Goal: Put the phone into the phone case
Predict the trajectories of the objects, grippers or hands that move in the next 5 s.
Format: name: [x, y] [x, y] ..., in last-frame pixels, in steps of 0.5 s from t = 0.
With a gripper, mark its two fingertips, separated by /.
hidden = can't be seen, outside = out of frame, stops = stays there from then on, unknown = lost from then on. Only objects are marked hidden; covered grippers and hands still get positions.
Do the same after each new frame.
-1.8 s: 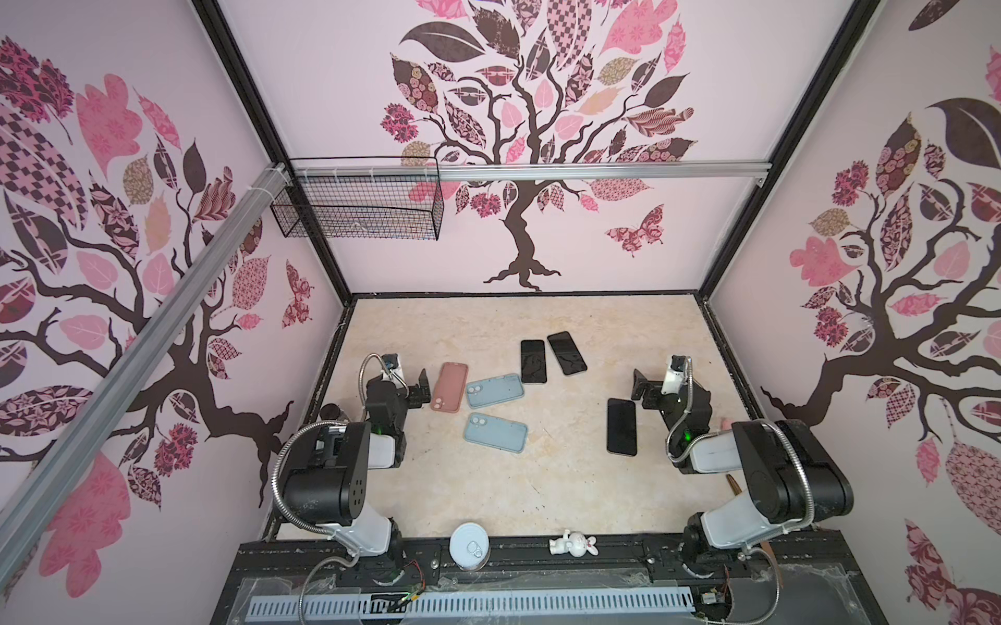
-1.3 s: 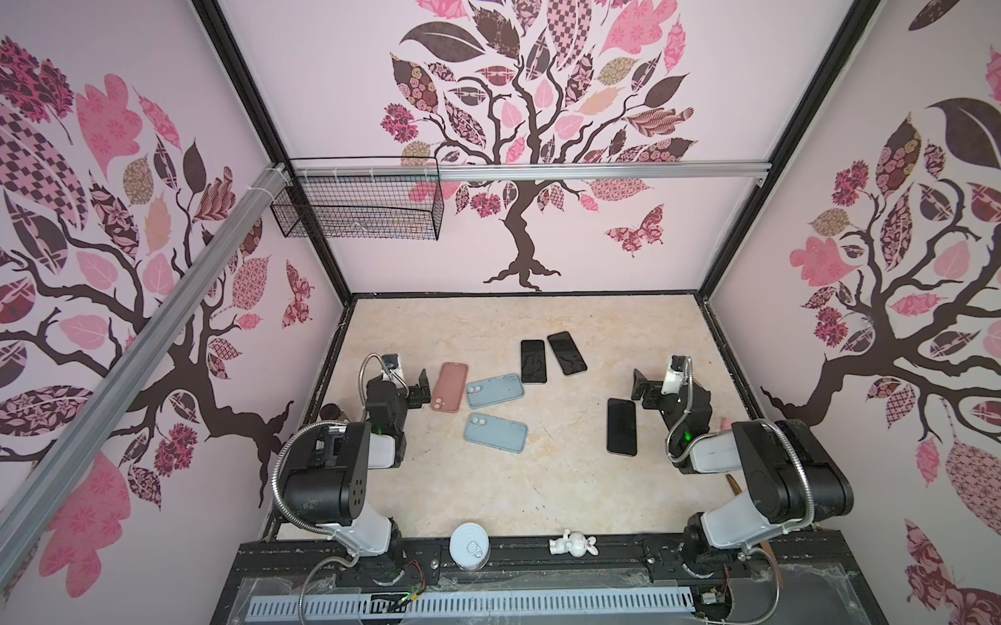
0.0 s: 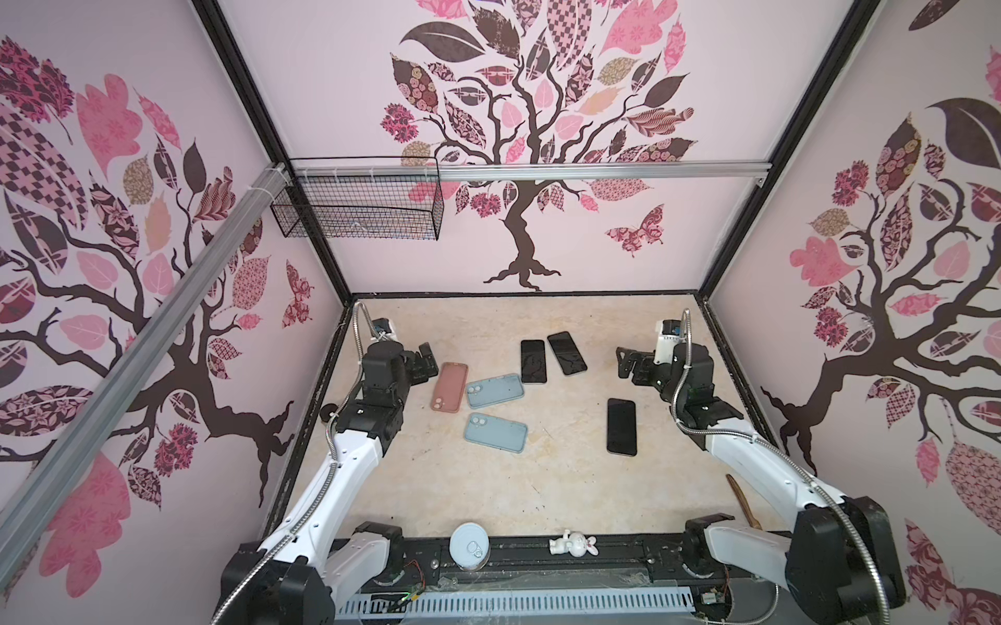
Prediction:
light blue phone case: [496, 433] [496, 433] [496, 433] [500, 432] [513, 431] [523, 431] [533, 431] stops
left gripper: [407, 355]/[427, 345] [449, 391]/[460, 398] [466, 411]/[471, 425] [478, 418]/[481, 429] [492, 423]/[494, 432] [503, 425]/[504, 435] [513, 428]/[515, 438] [490, 420]/[494, 433] [467, 413]/[473, 428] [457, 409]/[464, 427] [455, 409]/[463, 427]
right gripper: [618, 348]/[635, 353] [599, 395]/[616, 386] [604, 400]/[619, 389] [606, 404]/[621, 391] [609, 407]/[623, 394] [611, 409]/[624, 395] [613, 411]/[626, 395] [610, 416]/[629, 406] [607, 421]/[632, 417] stops

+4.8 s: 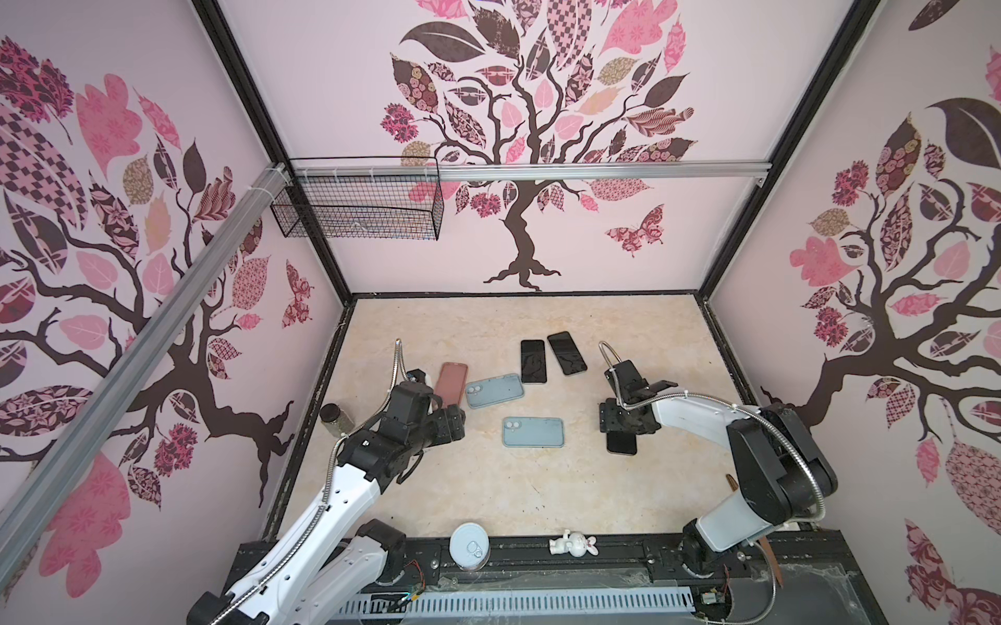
black phone: [621, 427] [621, 425] [605, 417] [589, 416] [572, 423] [556, 431] [548, 435] [548, 436] [549, 435] [547, 432] [533, 408]
left gripper: [455, 409]/[463, 427] [455, 409]/[463, 428] [472, 404]/[483, 420] [489, 403]/[501, 416] [505, 405]/[514, 417] [522, 407]/[528, 419] [528, 408]/[531, 416] [529, 409]/[532, 414] [530, 409]/[533, 415] [528, 409]/[531, 415] [508, 394]/[511, 398]
right gripper: [602, 423]/[637, 423] [605, 423]/[635, 422] [591, 417]/[619, 413] [575, 417]/[604, 411] [558, 429]/[587, 420] [541, 441]/[571, 428] [536, 446]/[564, 432] [535, 447]/[563, 433] [535, 447]/[564, 431] [555, 446]/[576, 430] [564, 418]/[588, 436]

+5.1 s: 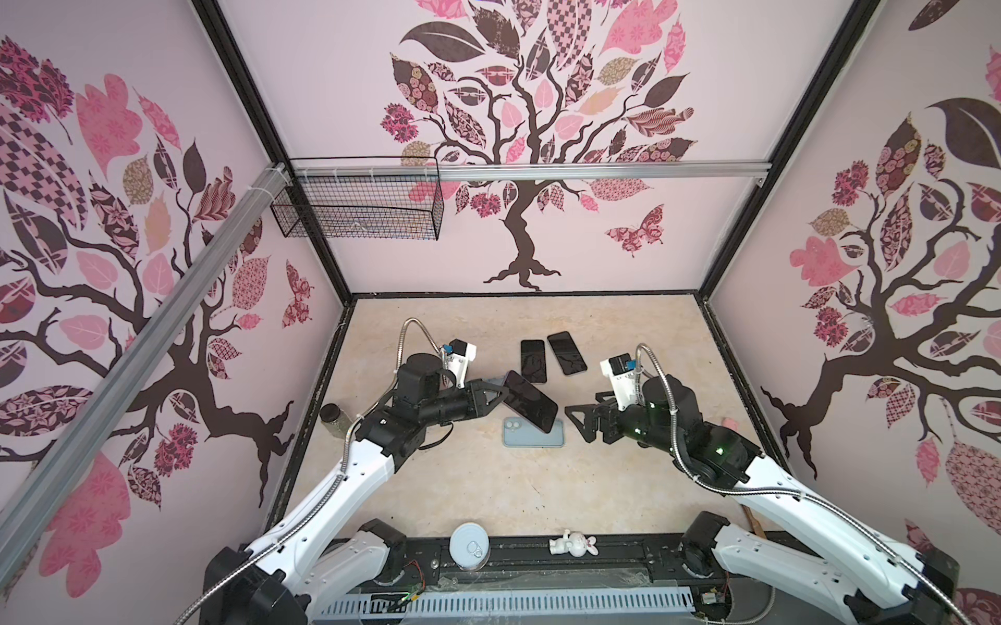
black phone: [529, 402] [519, 382] [526, 370] [532, 366] [533, 367] [534, 366] [534, 368] [532, 370] [547, 358] [549, 383] [552, 414]
left gripper: [502, 389]/[505, 394] [492, 377]/[495, 381] [494, 367]/[497, 372] [499, 364]/[502, 369] [499, 364]/[502, 368] [499, 363]/[502, 367] [500, 365]/[503, 370] [499, 370]/[502, 377] [499, 384]/[502, 392] [489, 403]/[494, 412] [485, 416]/[491, 427]
right gripper: [565, 409]/[590, 438] [564, 409]/[588, 432] [561, 396]/[573, 411] [562, 387]/[566, 397] [563, 382]/[566, 391] [565, 377]/[566, 384] [564, 375]/[566, 381] [561, 377]/[563, 381] [572, 364]/[574, 370] [571, 381]/[573, 388] [576, 405]/[577, 413]

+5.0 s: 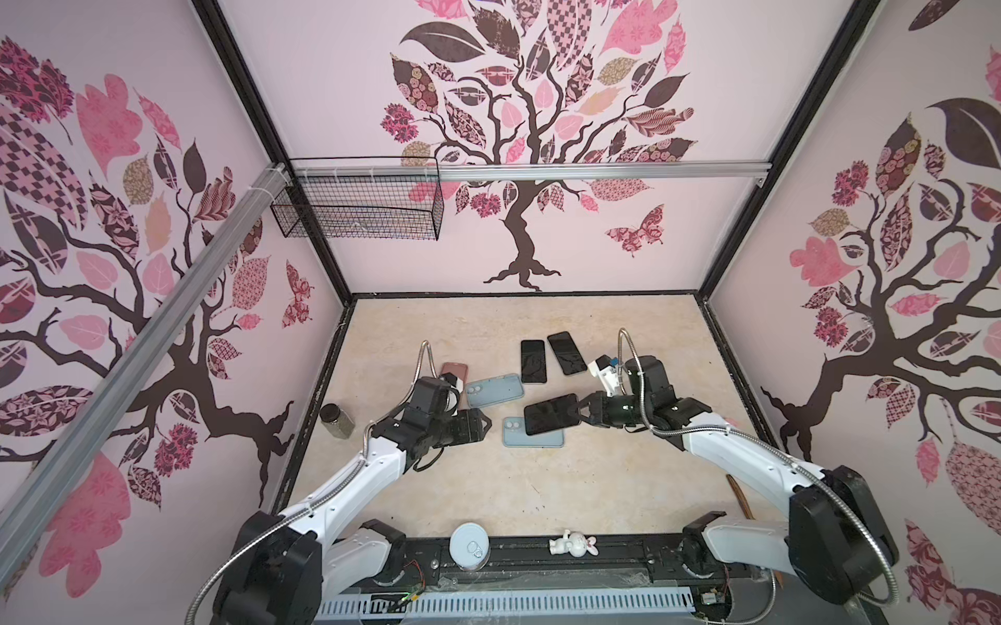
black phone: [552, 414] [544, 417] [537, 422] [535, 424] [535, 425] [535, 425] [540, 428] stops
left gripper: [485, 416]/[491, 427] [496, 420]/[502, 429] [506, 424]/[510, 433] [509, 425]/[512, 434] [510, 425]/[513, 434] [508, 425]/[511, 434] [514, 427]/[517, 436] stops
right gripper: [576, 405]/[577, 413] [568, 407]/[570, 415] [562, 411]/[564, 418] [560, 413]/[561, 419] [558, 414]/[561, 420] [558, 414]/[561, 420] [559, 420]/[562, 427] [555, 420]/[558, 428] [556, 419]/[561, 428] [565, 419]/[570, 429] [575, 424]/[578, 434]

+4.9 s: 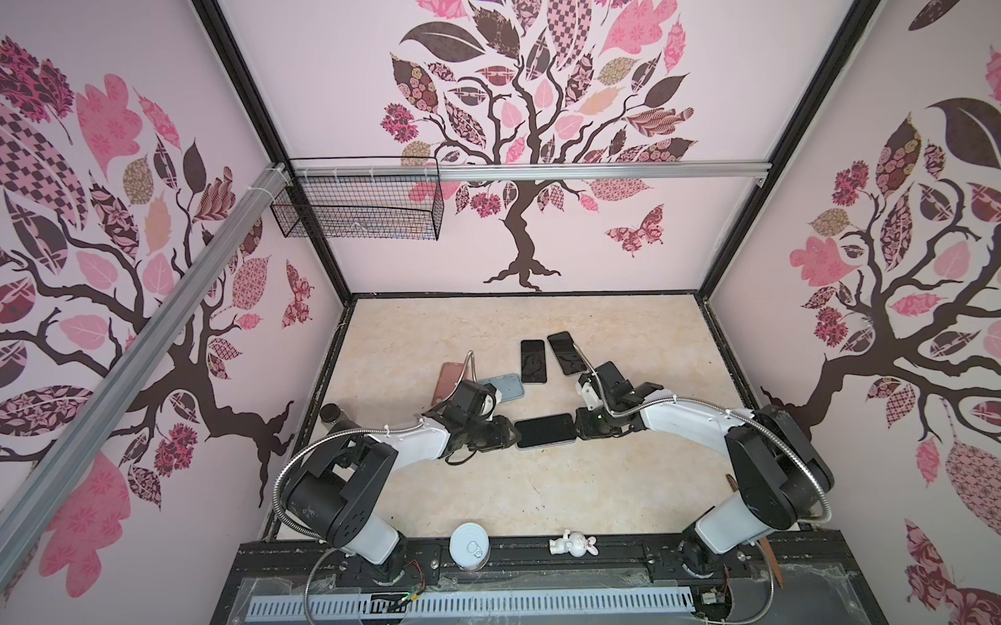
right gripper: [576, 423]/[579, 433] [574, 428]/[577, 438] [572, 428]/[576, 438] [572, 427]/[576, 436] [570, 427]/[574, 436] [569, 423]/[573, 432] [569, 417]/[573, 425] [569, 411]/[574, 419] stops

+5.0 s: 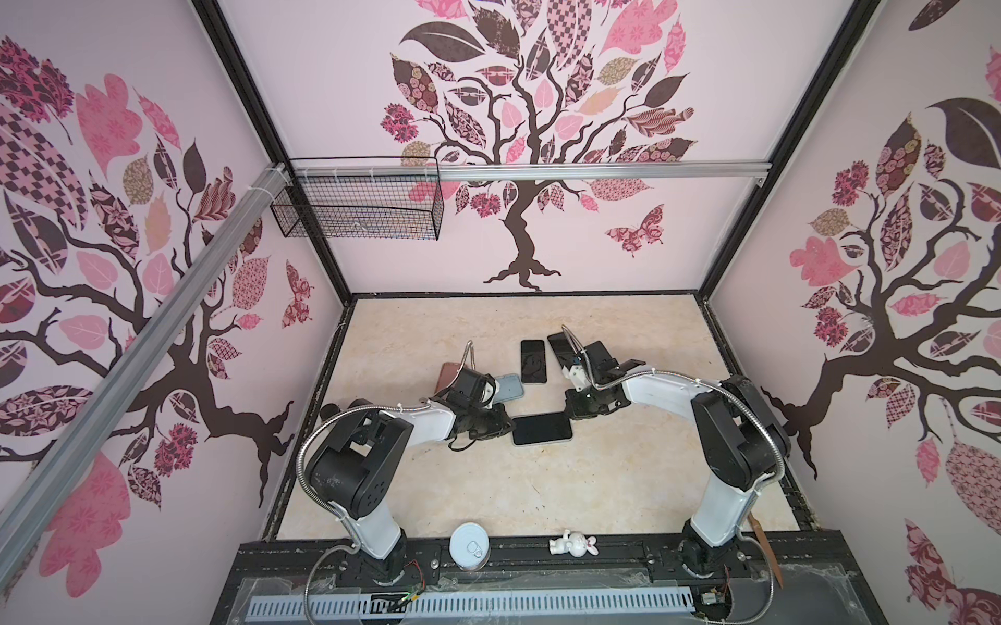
right gripper: [563, 408]/[568, 416] [563, 408]/[568, 416] [563, 408]/[567, 416] [561, 408]/[566, 416] [560, 410]/[565, 417] [560, 411]/[565, 419] [563, 420]/[568, 428] [565, 413]/[569, 420] [564, 421]/[569, 429] [564, 434]/[569, 442] [566, 447]/[571, 455]

